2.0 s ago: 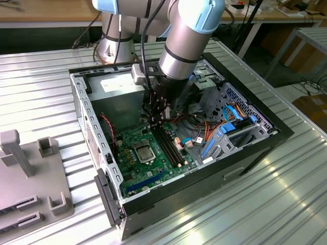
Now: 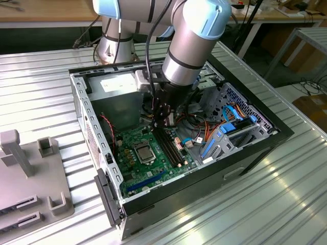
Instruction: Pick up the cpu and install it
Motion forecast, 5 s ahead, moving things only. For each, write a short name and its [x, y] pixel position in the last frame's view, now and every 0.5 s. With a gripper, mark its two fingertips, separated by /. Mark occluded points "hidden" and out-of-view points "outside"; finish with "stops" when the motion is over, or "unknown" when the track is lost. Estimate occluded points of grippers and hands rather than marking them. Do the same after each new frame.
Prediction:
gripper: [154, 129]/[154, 129] [154, 130]/[154, 130] [153, 130]/[154, 130] [153, 131]/[153, 131] [154, 132]/[154, 133] [153, 133]/[153, 133] [153, 134]/[153, 134] stops

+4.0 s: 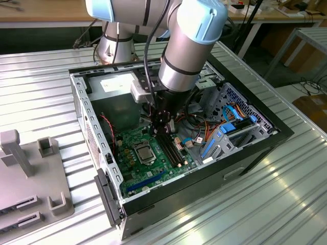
gripper: [154, 135]/[154, 135] [153, 136]/[153, 136] [154, 136]/[154, 136] [154, 136]/[154, 137] [154, 137]/[154, 138] [155, 139]/[155, 139] [156, 140]/[156, 140] [156, 142]/[157, 142] [157, 142]/[157, 143] stops

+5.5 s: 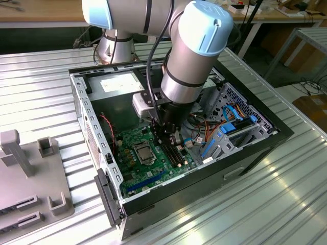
gripper: [158, 144]/[158, 145] [158, 145]/[158, 145] [158, 146]/[158, 146] [158, 146]/[159, 146] [158, 147]/[158, 147] [158, 148]/[159, 148] [159, 149]/[159, 149] [159, 150]/[159, 150] [159, 151]/[159, 151] stops

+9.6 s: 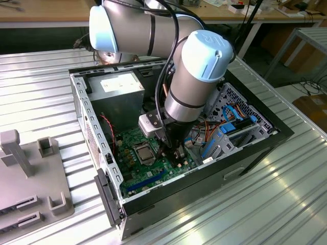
gripper: [161, 157]/[161, 157] [161, 157]/[161, 157] [162, 156]/[162, 156] [161, 155]/[161, 155] [160, 154]/[160, 154] [158, 154]/[158, 154] [157, 152]/[157, 153] [153, 152]/[153, 152] [150, 153]/[151, 153] stops

